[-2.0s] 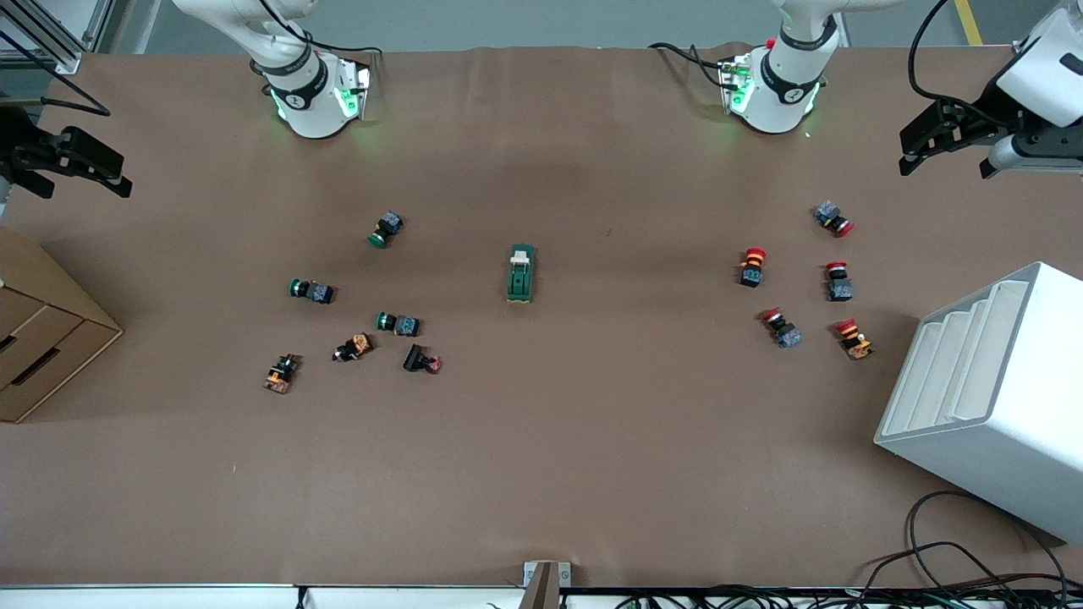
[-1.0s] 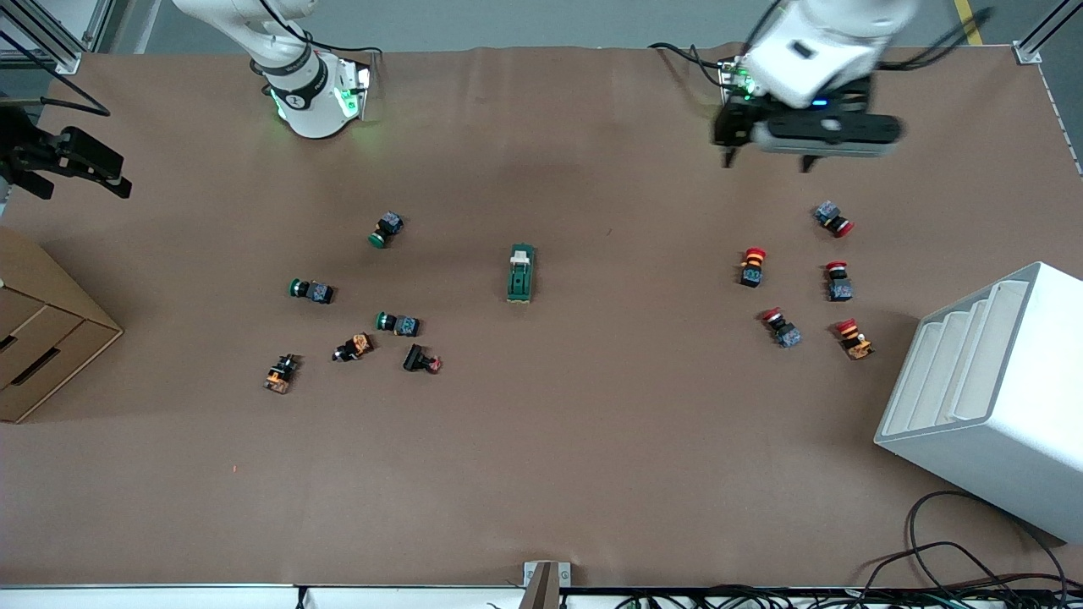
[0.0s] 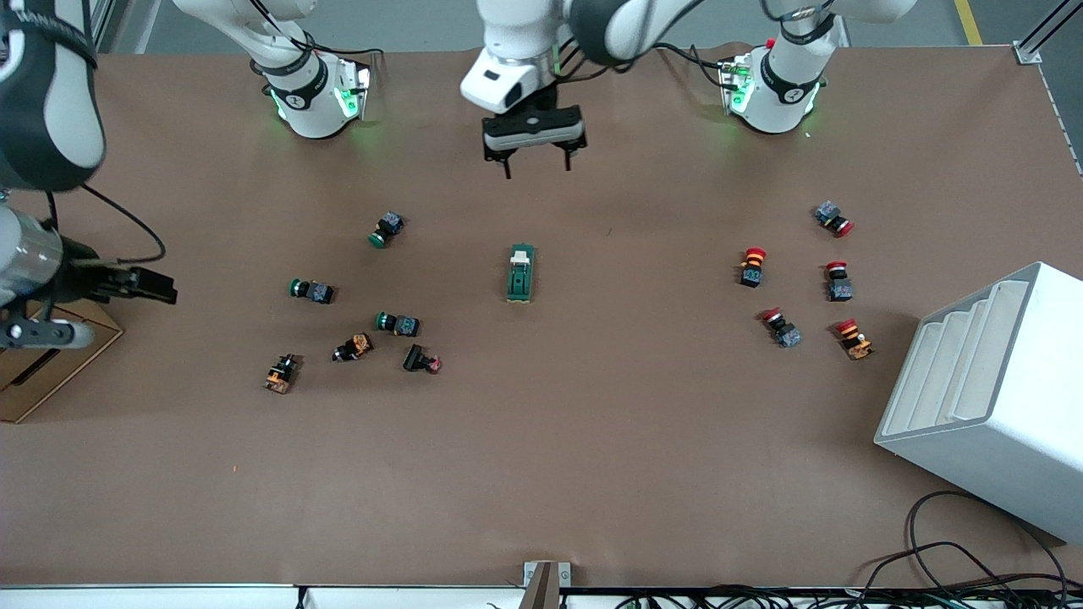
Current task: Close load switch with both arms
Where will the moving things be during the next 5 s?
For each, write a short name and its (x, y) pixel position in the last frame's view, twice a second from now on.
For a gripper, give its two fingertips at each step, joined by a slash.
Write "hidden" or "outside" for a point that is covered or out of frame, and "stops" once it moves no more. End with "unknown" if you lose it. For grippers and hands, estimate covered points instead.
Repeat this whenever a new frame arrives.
robot's left gripper: (509, 175)/(563, 168) (482, 186)/(527, 176) (497, 209)/(538, 203) (498, 217)/(539, 213) (501, 220)/(542, 219) (503, 229)/(543, 229) stops
robot's right gripper: (110, 297)/(172, 298) (154, 295)/(212, 306) (230, 286)/(281, 303) (310, 287)/(357, 307) (384, 279)/(430, 295) (435, 265)/(477, 283) (494, 248)/(532, 267) (500, 248)/(536, 266) (510, 256)/(544, 273) stops

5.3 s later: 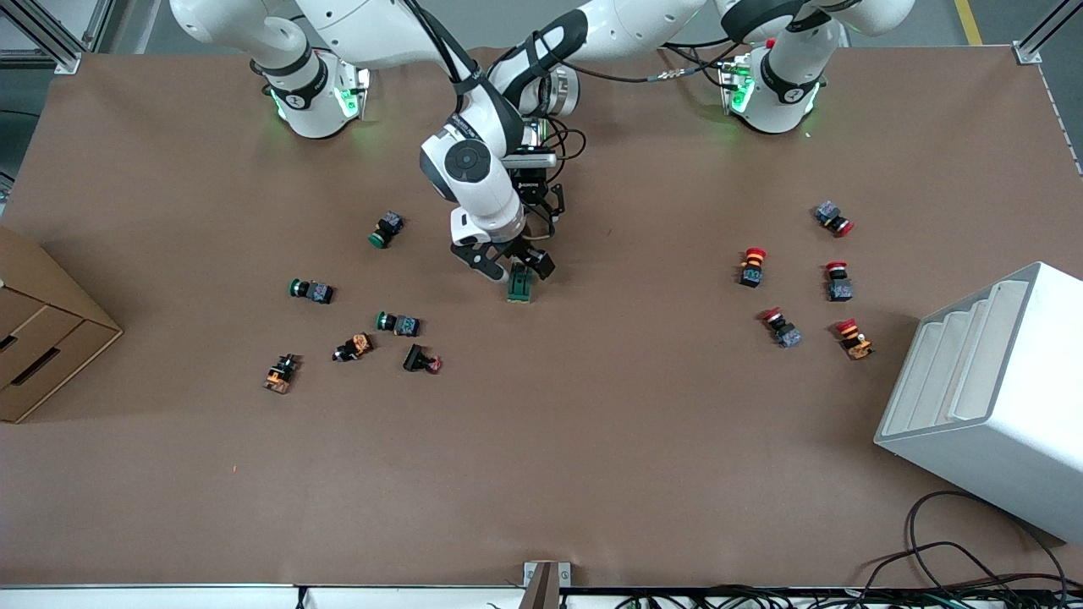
robot's right gripper: (512, 256)/(544, 275) (517, 257)/(550, 277) (517, 257)/(550, 277) (517, 259)/(549, 282) (522, 270)/(555, 295) (519, 275)/(553, 298) (514, 281)/(549, 303) (518, 290)/(553, 312) (518, 292)/(553, 313) (516, 302)/(551, 322) (513, 308)/(548, 328)

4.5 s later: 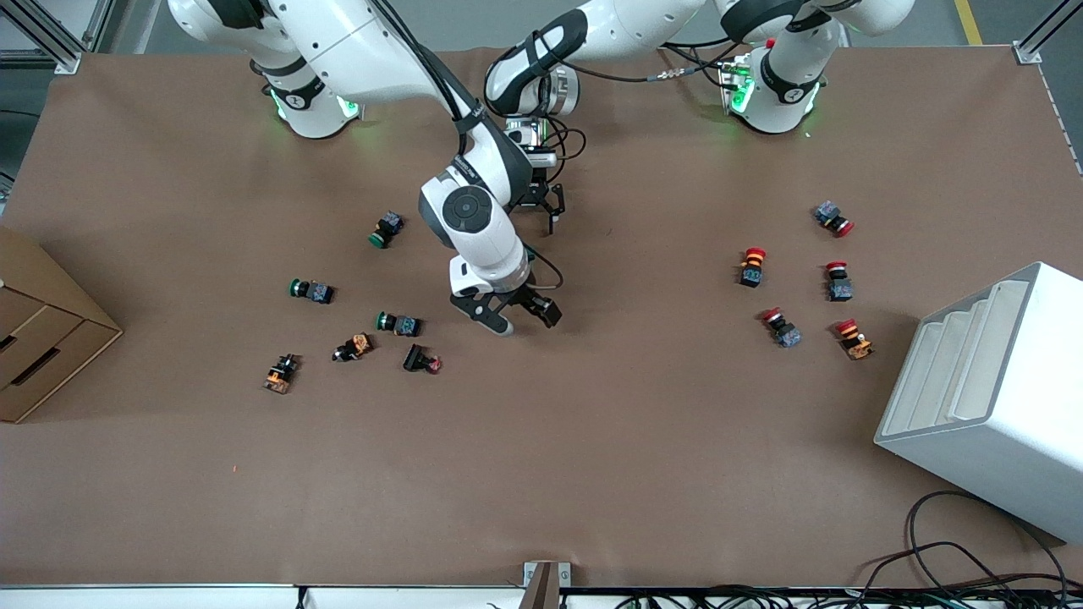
robot's left gripper: (509, 235)/(550, 234) (509, 235)/(550, 234) (509, 235)/(550, 234) (509, 235)/(549, 234) (509, 235)/(549, 235) (509, 235)/(549, 235) (509, 236)/(549, 235) (506, 236)/(547, 235) (497, 236)/(538, 230) (476, 236)/(519, 224) (479, 250)/(529, 237)
robot's right gripper: (516, 302)/(551, 323) (512, 309)/(548, 329) (502, 300)/(539, 321) (511, 282)/(549, 303) (515, 291)/(552, 312) (517, 302)/(554, 322) (497, 318)/(536, 336) (369, 343)/(417, 349) (236, 338)/(290, 337) (123, 311)/(183, 312) (118, 305)/(179, 305)

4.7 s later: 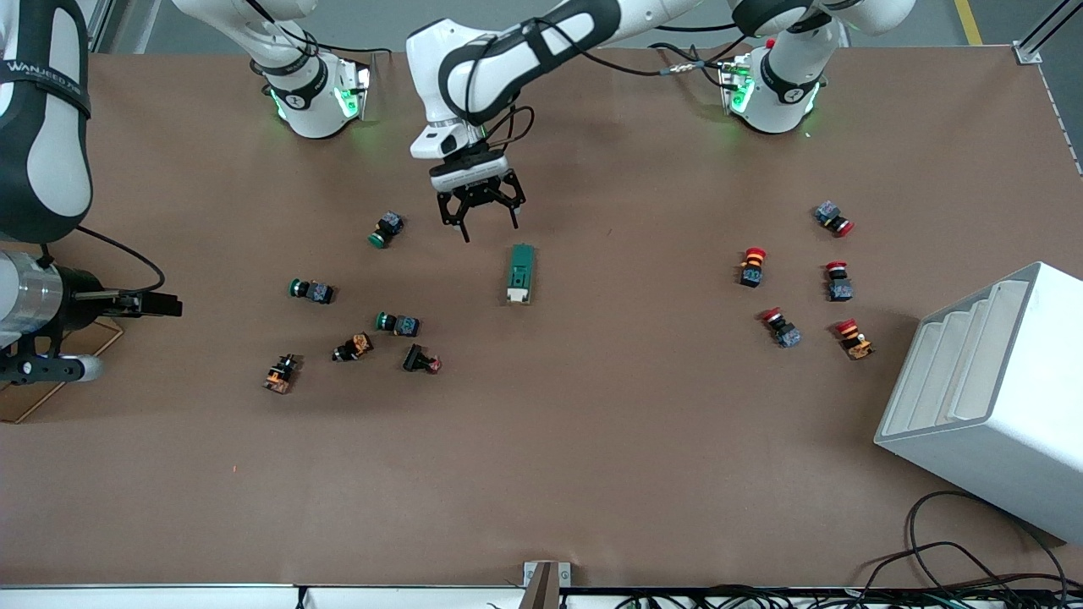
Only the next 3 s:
robot's left gripper: (470, 240)/(514, 227) (494, 254)/(549, 244) (582, 270)/(647, 264) (733, 284)/(803, 273) (854, 263)/(933, 261) (925, 225)/(1005, 230) (916, 191)/(992, 196)
robot's right gripper: (117, 309)/(178, 309) (115, 303)/(177, 303) (105, 289)/(169, 289) (82, 258)/(150, 258) (66, 231)/(136, 230) (66, 226)/(137, 224) (61, 212)/(133, 212)

